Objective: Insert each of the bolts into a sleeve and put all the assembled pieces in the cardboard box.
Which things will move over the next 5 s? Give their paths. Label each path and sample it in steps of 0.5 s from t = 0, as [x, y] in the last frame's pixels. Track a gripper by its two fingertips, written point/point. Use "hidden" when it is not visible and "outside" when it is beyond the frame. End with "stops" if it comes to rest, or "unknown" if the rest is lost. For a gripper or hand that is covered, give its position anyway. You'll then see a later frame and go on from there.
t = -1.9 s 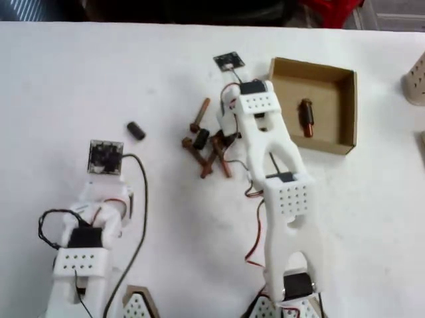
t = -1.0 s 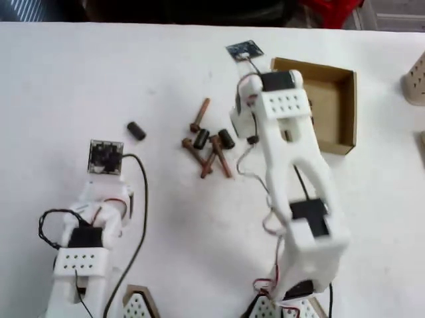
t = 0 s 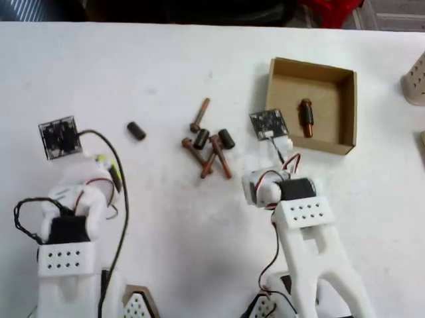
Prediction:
black sleeve: hidden hidden hidden hidden hidden hidden hidden hidden [218, 176] [198, 163] [190, 154]
rusty bolt: [221, 156] hidden hidden hidden hidden hidden hidden hidden hidden [139, 121] [137, 112]
rusty bolt: [212, 158] hidden hidden hidden hidden hidden [217, 167] stops
left gripper: [86, 162]/[101, 157] [129, 161]/[150, 157] [173, 159]/[199, 157] [208, 157]/[237, 157] [209, 155]/[231, 156] [211, 152]/[225, 154] [210, 151]/[219, 153] [202, 150]/[212, 153] [161, 134]/[172, 136] [139, 120]/[150, 120] [131, 108]/[145, 106]
right gripper: [264, 171]/[276, 168] [274, 171]/[286, 169] [284, 171]/[296, 170] [292, 171]/[304, 171] [292, 171]/[304, 171] [292, 171]/[304, 171] [285, 172]/[297, 171] [268, 175]/[280, 173] [214, 176]/[224, 171] [191, 164]/[204, 157] [181, 155]/[197, 148]

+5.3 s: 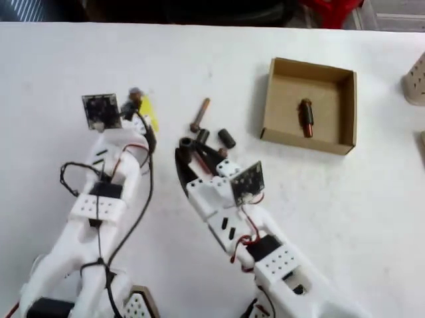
rusty bolt: [136, 103] [139, 89] [172, 105] [177, 115] [182, 119] [183, 118] [181, 118] [179, 117] [181, 119] [182, 121] [184, 125]
left gripper: [130, 100]/[144, 95] [131, 85]/[149, 79] [164, 102]/[181, 99] [170, 111]/[187, 109] [175, 115]/[191, 114] [177, 115]/[193, 113] [174, 114]/[190, 113] [172, 114]/[188, 112] [173, 115]/[189, 114] [175, 118]/[191, 117] [176, 121]/[192, 120]

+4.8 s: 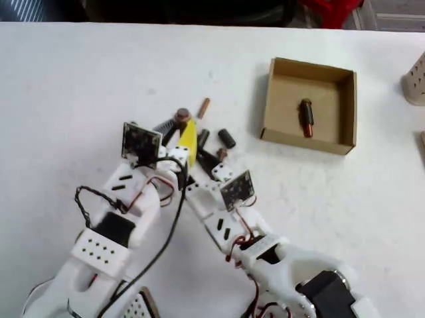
black sleeve: hidden hidden [189, 149] [199, 148] [215, 140] hidden hidden hidden hidden hidden hidden
rusty bolt: [183, 123] [186, 130] [189, 143] [199, 145] [216, 136] hidden hidden hidden hidden hidden hidden
left gripper: [175, 120]/[191, 119] [177, 126]/[203, 129] [173, 135]/[212, 144] [154, 143]/[186, 149] [130, 150]/[149, 151] [120, 156]/[135, 156] [110, 162]/[122, 161] stops
right gripper: [177, 154]/[192, 146] [179, 153]/[194, 146] [182, 151]/[197, 144] [192, 146]/[207, 140] [218, 133]/[233, 128] [269, 120]/[283, 118] [321, 106]/[333, 107] [316, 107]/[327, 109] [312, 105]/[329, 107] [293, 106]/[311, 107] [264, 110]/[280, 108]

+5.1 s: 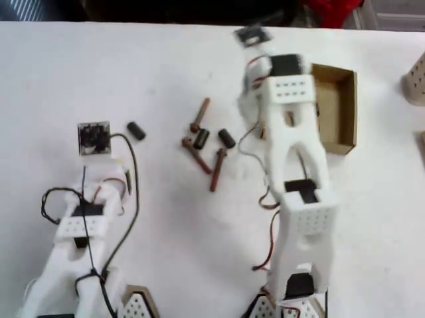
right gripper: [258, 111]/[274, 108] [221, 132]/[239, 126] [213, 138]/[231, 130] [216, 144]/[233, 135] [216, 144]/[233, 135] [224, 142]/[234, 136] [229, 134]/[241, 129] [237, 136]/[248, 131] [244, 146]/[256, 141] [241, 148]/[254, 143] [226, 146]/[239, 140]

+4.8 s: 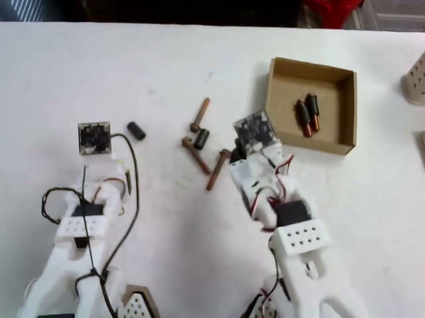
black sleeve: [240, 144] [219, 143] [220, 138] [226, 138] [230, 138] stops
rusty bolt: [197, 155] [197, 155] [197, 155] [197, 155] [197, 155] [197, 155] [195, 156] [190, 159] [181, 151] [173, 125] [181, 107]
left gripper: [109, 163]/[121, 162] [109, 163]/[121, 162] [109, 163]/[121, 162] [141, 157]/[160, 156] [169, 151]/[193, 151] [180, 148]/[202, 145] [182, 148]/[203, 144] [182, 148]/[191, 146] [176, 140]/[187, 139] [167, 120]/[181, 118] [174, 103]/[189, 100]
right gripper: [235, 146]/[248, 140] [212, 146]/[226, 140] [211, 140]/[227, 136] [216, 139]/[233, 136] [221, 139]/[238, 136] stops

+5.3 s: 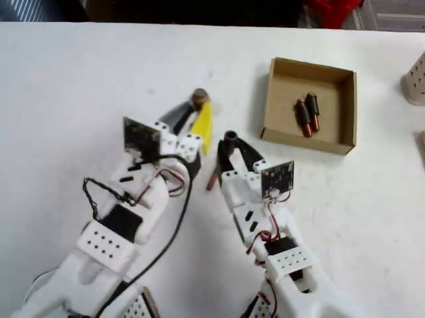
black sleeve: [230, 140] hidden hidden hidden hidden [231, 139] [227, 143] [225, 147] [228, 145] [231, 145] [236, 149]
rusty bolt: [200, 106] [217, 107] [230, 109] [235, 109] [234, 114] [233, 128] [228, 139] [226, 144] [228, 143] [231, 144] [236, 148]
left gripper: [193, 103]/[209, 101] [210, 104]/[226, 103] [223, 105]/[239, 105] [228, 105]/[243, 106] [227, 109]/[248, 114] [224, 121]/[258, 132] [215, 128]/[251, 149] [193, 129]/[220, 151] [157, 125]/[172, 133] [132, 131]/[141, 129] [124, 150]/[135, 148]
right gripper: [221, 141]/[237, 138] [221, 141]/[237, 138] [221, 141]/[237, 138] [221, 141]/[237, 138] [221, 141]/[237, 138] [221, 141]/[237, 138] [218, 143]/[234, 140] [216, 145]/[233, 142] [219, 143]/[235, 141] [222, 144]/[239, 141] [227, 148]/[243, 145]

